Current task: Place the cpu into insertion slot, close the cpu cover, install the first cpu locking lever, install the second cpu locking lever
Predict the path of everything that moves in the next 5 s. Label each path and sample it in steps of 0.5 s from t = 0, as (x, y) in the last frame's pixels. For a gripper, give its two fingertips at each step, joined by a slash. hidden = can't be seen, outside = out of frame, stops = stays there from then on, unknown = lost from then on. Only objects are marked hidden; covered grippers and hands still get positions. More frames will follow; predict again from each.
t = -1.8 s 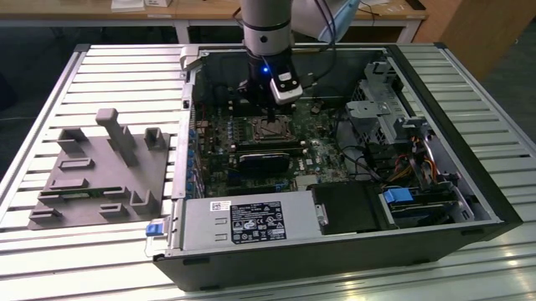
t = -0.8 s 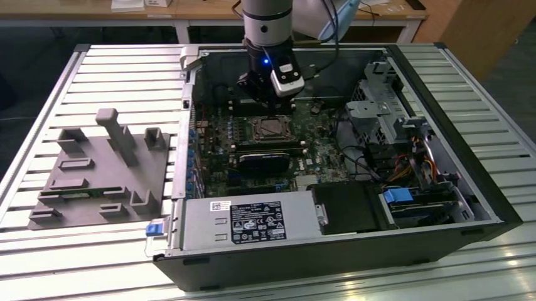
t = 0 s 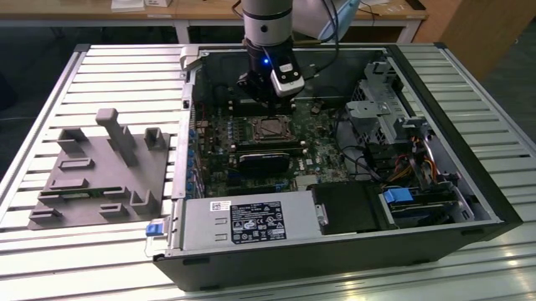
gripper: (274, 114)/(274, 114) (274, 115)/(274, 115) (274, 117)/(274, 117) (275, 120)/(274, 120) (275, 122)/(275, 122) (276, 125)/(275, 125) (276, 128)/(276, 128) (277, 130)/(276, 130) (276, 131)/(276, 131) (274, 131)/(273, 131) (272, 133)/(272, 133)

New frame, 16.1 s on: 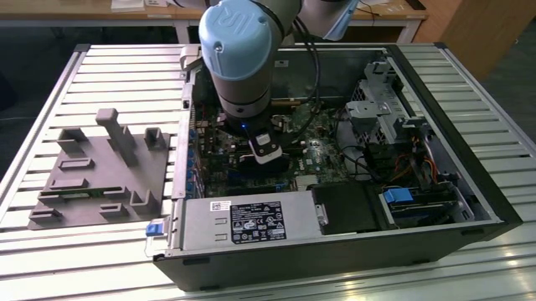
gripper: (254, 141)/(253, 141) (253, 141)/(253, 141) (253, 141)/(253, 141) (253, 140)/(253, 140) (254, 136)/(253, 136) (255, 132)/(254, 132) (255, 132)/(255, 132) (256, 135)/(256, 135) (261, 135)/(261, 135) (267, 135)/(267, 135) (271, 134)/(270, 134)

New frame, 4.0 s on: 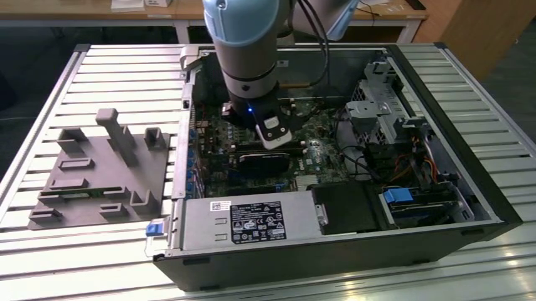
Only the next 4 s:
gripper: (261, 135)/(261, 135) (267, 135)/(267, 135) (271, 134)/(270, 134) (271, 133)/(270, 133) (273, 133)/(272, 133) (274, 130)/(274, 130) (274, 127)/(274, 127) stops

